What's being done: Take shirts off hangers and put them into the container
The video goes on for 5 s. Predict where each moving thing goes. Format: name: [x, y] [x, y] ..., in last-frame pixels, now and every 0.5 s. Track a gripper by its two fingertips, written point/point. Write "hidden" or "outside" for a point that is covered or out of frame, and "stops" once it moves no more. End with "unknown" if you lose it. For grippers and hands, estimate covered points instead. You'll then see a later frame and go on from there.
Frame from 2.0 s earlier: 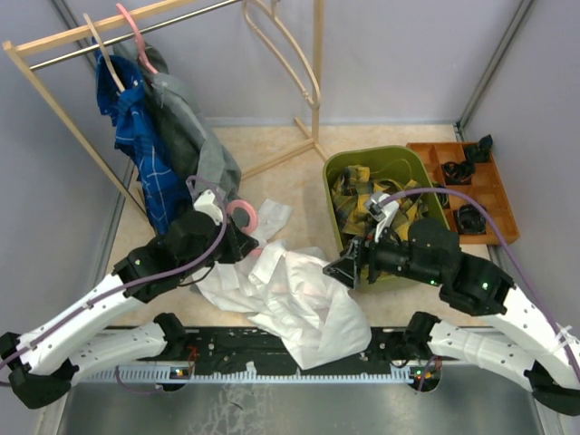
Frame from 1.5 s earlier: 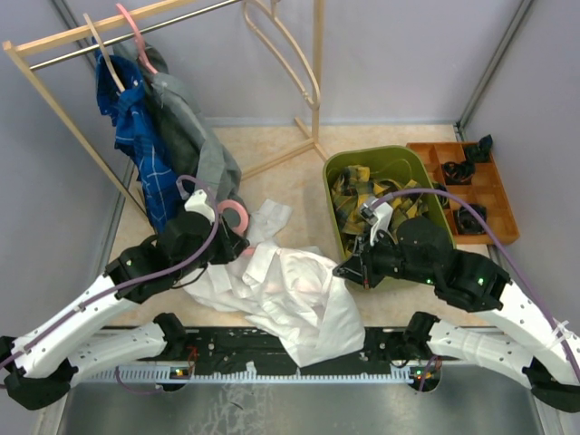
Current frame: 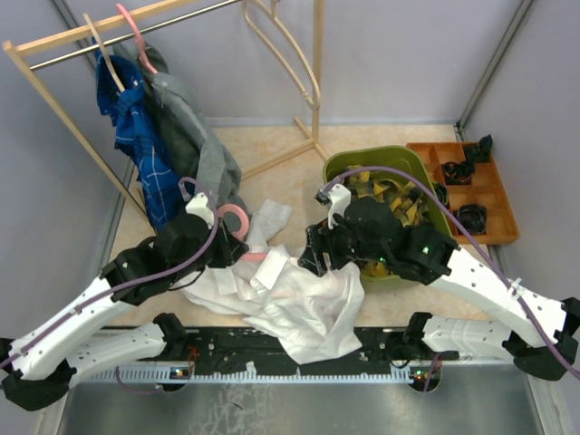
white shirt: [284, 288] [285, 290] [287, 291] [290, 290] [293, 290] [295, 290] [291, 290] [286, 291] [280, 291] [275, 290] [270, 290]
pink plastic hanger: [255, 264] [257, 265] [260, 266] [254, 265] [248, 264] [252, 265] [251, 265] [250, 265] [240, 263] [230, 262] [223, 260]
robot's left gripper: [243, 247]/[246, 247] [249, 249]/[252, 249] [251, 250]/[254, 250] [249, 250]/[252, 250] [238, 246]/[241, 246] [243, 247]/[246, 247] [245, 248]/[248, 247] [239, 248]/[243, 248] [230, 242]/[233, 242] [219, 244]/[222, 244] [208, 243]/[212, 242]
robot's right gripper: [299, 261]/[317, 248] [286, 257]/[299, 247] [286, 258]/[296, 251] [300, 250]/[300, 250] [326, 255]/[326, 255] [333, 263]/[333, 263] [332, 276]/[332, 276] [337, 277]/[337, 277] [318, 287]/[333, 272] [335, 280]/[335, 280] [330, 280]/[330, 280]

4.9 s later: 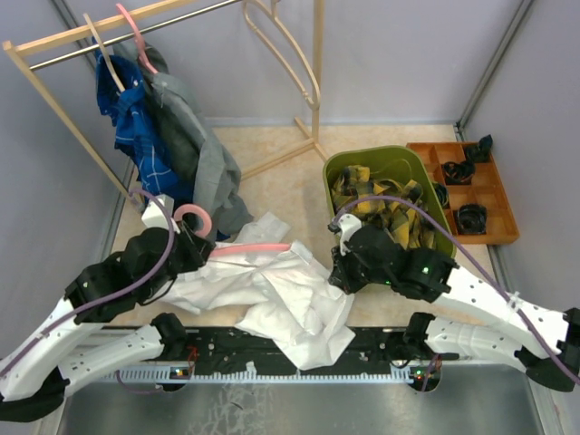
pink plastic hanger: [222, 260] [227, 260] [233, 261] [238, 265] [250, 269] [273, 258] [317, 230] [320, 193] [288, 131] [265, 74] [246, 56]
robot's left gripper: [208, 243]/[212, 242] [212, 244]/[214, 243] [217, 239]/[220, 238] [227, 242]/[230, 241] [239, 247]/[242, 247] [227, 248]/[246, 247] [225, 251]/[245, 249] [223, 254]/[249, 253] [219, 249]/[246, 252] [213, 248]/[243, 252] [207, 244]/[237, 249]
robot's right gripper: [331, 280]/[331, 280] [321, 284]/[321, 284] [313, 280]/[330, 269] [322, 278]/[336, 257] [313, 278]/[318, 272] [342, 268]/[342, 268] [383, 259]/[383, 259] [371, 230]/[371, 230] [336, 179]/[337, 178] [299, 123]/[300, 123] [272, 101]/[273, 100]

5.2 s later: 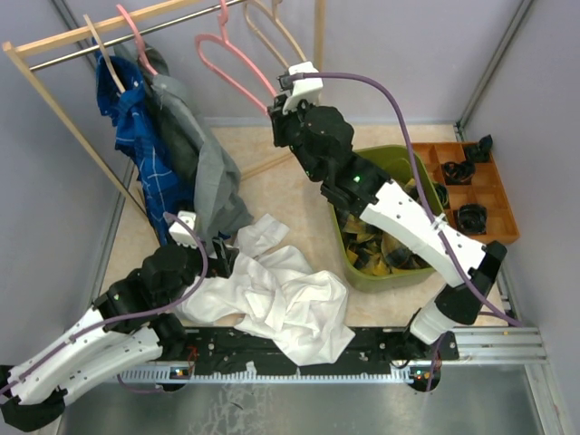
white shirt: [274, 294] [274, 294] [274, 294] [274, 294] [274, 295] [281, 293] [288, 291] [283, 294] [283, 295] [283, 295] [291, 298]
robot's left gripper: [206, 243]/[237, 249] [202, 242]/[233, 248] [197, 244]/[229, 248] [196, 246]/[228, 249] [194, 246]/[226, 248] [193, 246]/[226, 248] [208, 240]/[238, 243] [202, 245]/[233, 249] [206, 245]/[236, 253] [177, 246]/[208, 243] [181, 247]/[214, 245]
robot's right gripper: [270, 107]/[271, 107] [259, 142]/[285, 129] [285, 218]/[309, 203] [271, 283]/[295, 266] [249, 304]/[271, 283] [274, 291]/[274, 291] [305, 265]/[305, 264] [293, 298]/[308, 285] [276, 296]/[301, 275] [253, 289]/[282, 276] [265, 293]/[285, 282]

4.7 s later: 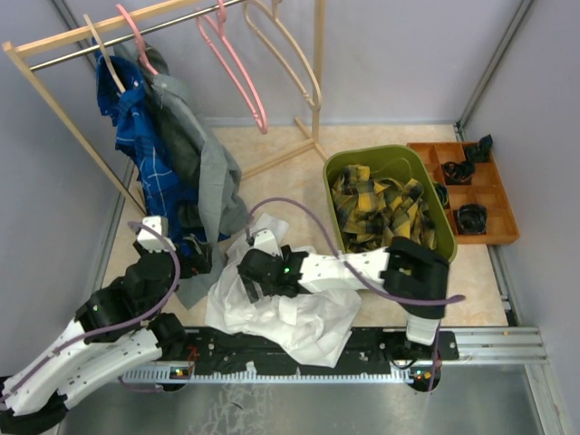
white shirt: [283, 295] [299, 300] [302, 275] [329, 254] [359, 227] [358, 236] [356, 242] stops
robot's right gripper: [254, 290]/[284, 277] [295, 293]/[296, 292] [308, 250]/[310, 249] [357, 223]/[359, 222] [404, 187]/[407, 187] [393, 212]/[395, 212] [382, 223]/[397, 225] [360, 191]/[385, 193] [287, 251]/[309, 239] [275, 253]/[297, 240] [286, 248]/[290, 246]

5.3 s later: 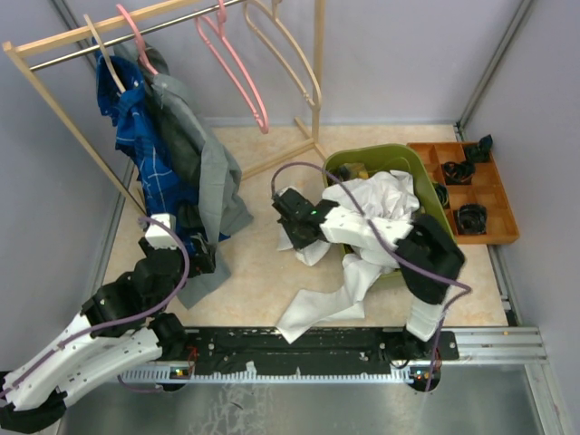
robot's right gripper: [299, 243]/[299, 243] [393, 175]/[393, 175] [367, 196]/[369, 196] [357, 224]/[360, 224] [362, 196]/[378, 195] [377, 239]/[383, 239] [362, 207]/[368, 207] [339, 200]/[342, 200] [344, 227]/[348, 226] [333, 197]/[355, 193] [296, 321]/[305, 299]

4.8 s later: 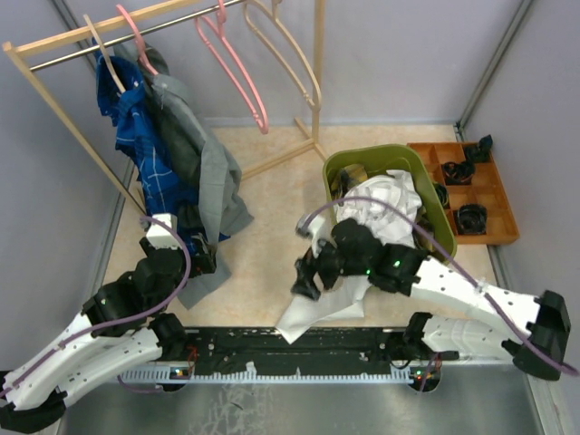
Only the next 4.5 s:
white shirt: [366, 246] [366, 246] [367, 239] [372, 229] [378, 222] stops
robot's right gripper: [292, 288]/[305, 269] [296, 343]/[300, 314] [295, 304]/[295, 304] [374, 204]/[374, 204] [391, 202]/[391, 202] [367, 227]/[380, 225] [350, 235]/[374, 231] [367, 233]/[367, 233] [354, 246]/[361, 245] [344, 222]/[372, 219]

